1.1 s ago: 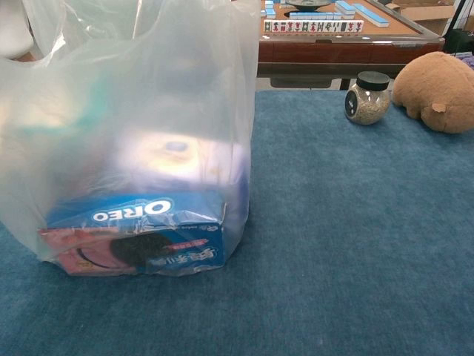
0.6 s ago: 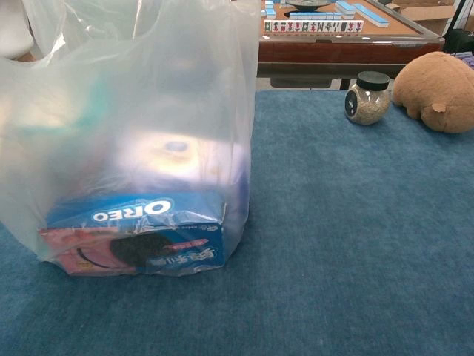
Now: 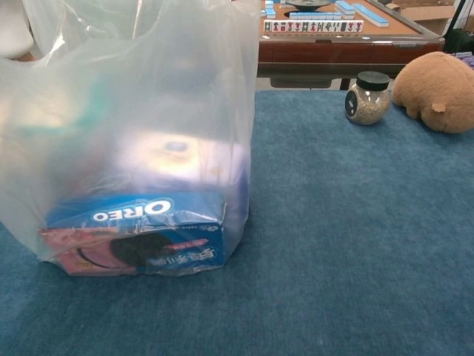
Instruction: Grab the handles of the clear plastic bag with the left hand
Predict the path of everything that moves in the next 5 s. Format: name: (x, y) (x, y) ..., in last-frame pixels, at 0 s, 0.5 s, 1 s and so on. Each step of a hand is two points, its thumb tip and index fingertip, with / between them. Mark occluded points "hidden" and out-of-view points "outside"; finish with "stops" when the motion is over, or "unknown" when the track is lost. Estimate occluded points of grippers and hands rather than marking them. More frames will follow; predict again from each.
left black robot hand: outside outside outside outside (20, 26)/(21, 10) (47, 25)/(44, 4) (59, 20)/(56, 0) (85, 23)/(80, 0) (97, 13)/(100, 0) (129, 21)/(142, 0) (161, 32)/(181, 4)

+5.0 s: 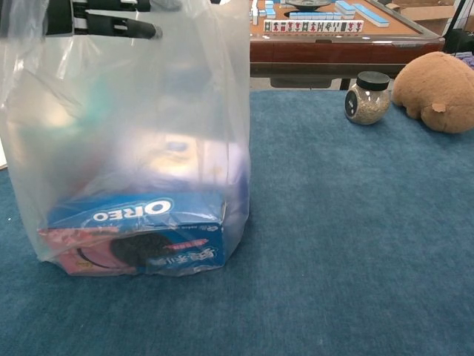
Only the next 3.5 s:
clear plastic bag of groceries: (129, 132) (133, 133) (137, 134) (139, 134) (144, 134) (150, 132) (143, 134) (143, 133)
left black robot hand: (161, 32)/(181, 4) (190, 19)/(221, 2) (215, 10)/(230, 0) (234, 12)/(230, 0) outside outside outside outside

